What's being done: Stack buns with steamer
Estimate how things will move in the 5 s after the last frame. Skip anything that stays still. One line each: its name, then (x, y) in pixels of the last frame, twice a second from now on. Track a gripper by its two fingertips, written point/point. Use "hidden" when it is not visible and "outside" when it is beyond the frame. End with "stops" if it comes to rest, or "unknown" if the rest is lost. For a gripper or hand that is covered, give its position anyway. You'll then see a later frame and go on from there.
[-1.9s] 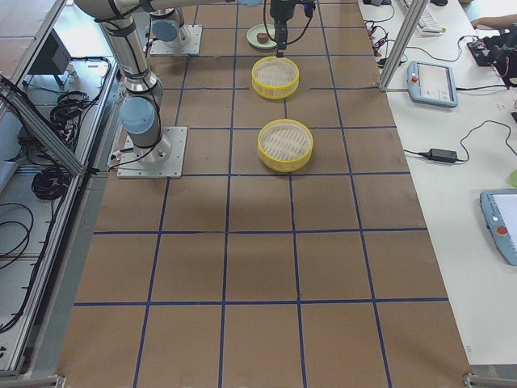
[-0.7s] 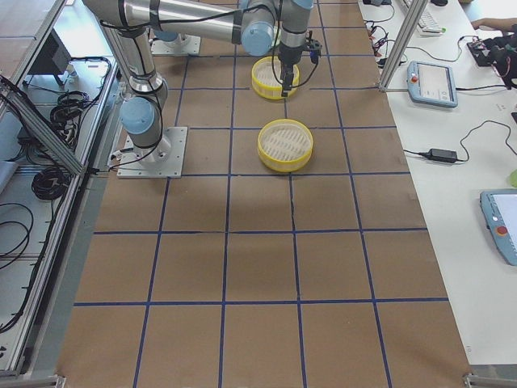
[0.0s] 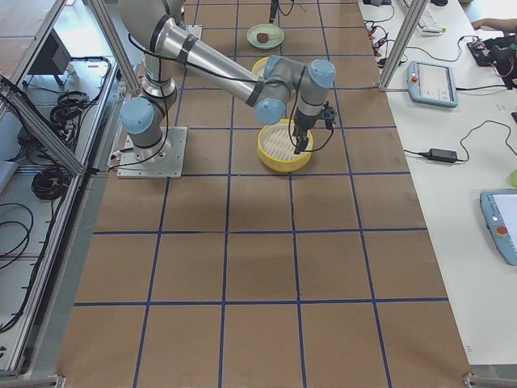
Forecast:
yellow steamer basket: (285, 145) (286, 142) (287, 138) (288, 135) (285, 124) (287, 106) (288, 93) (287, 91) (285, 87) (281, 76) (277, 68)
robot's left gripper: (272, 13)/(270, 24) (275, 24)/(274, 34) (275, 26)/(274, 36) (275, 28)/(274, 37) (275, 32)/(275, 33) (281, 21)/(281, 22) (282, 37)/(282, 37) (280, 63)/(280, 65) (281, 57)/(286, 65) (281, 29)/(281, 39) (264, 25)/(262, 35)
robot's right gripper: (295, 136)/(297, 153) (287, 156)/(288, 171) (285, 164)/(286, 167) (288, 154)/(288, 156) (286, 144)/(287, 145) (289, 128)/(289, 130) (287, 109)/(287, 111) (286, 109)/(286, 110) (285, 104)/(285, 106) (278, 89)/(278, 90) (273, 80)/(273, 81)

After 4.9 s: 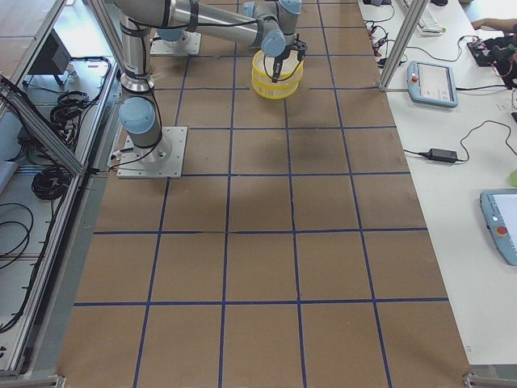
robot's left gripper: (267, 25)/(266, 35) (258, 31)/(256, 39) (263, 34)/(263, 38) (273, 24)/(273, 25) (278, 19)/(277, 21) (282, 17)/(282, 18) (283, 23)/(283, 24) (279, 35)/(280, 36) (276, 49)/(277, 52) (279, 41)/(281, 51) (289, 4)/(288, 15)
robot's right gripper: (274, 81)/(274, 82) (272, 81)/(272, 82) (270, 81)/(270, 82) (271, 81)/(271, 82) (272, 82)/(272, 83) (272, 81)/(272, 82) (273, 78)/(272, 84) (280, 68)/(278, 82) (274, 53)/(272, 69) (273, 50)/(271, 66) (273, 48)/(271, 64)

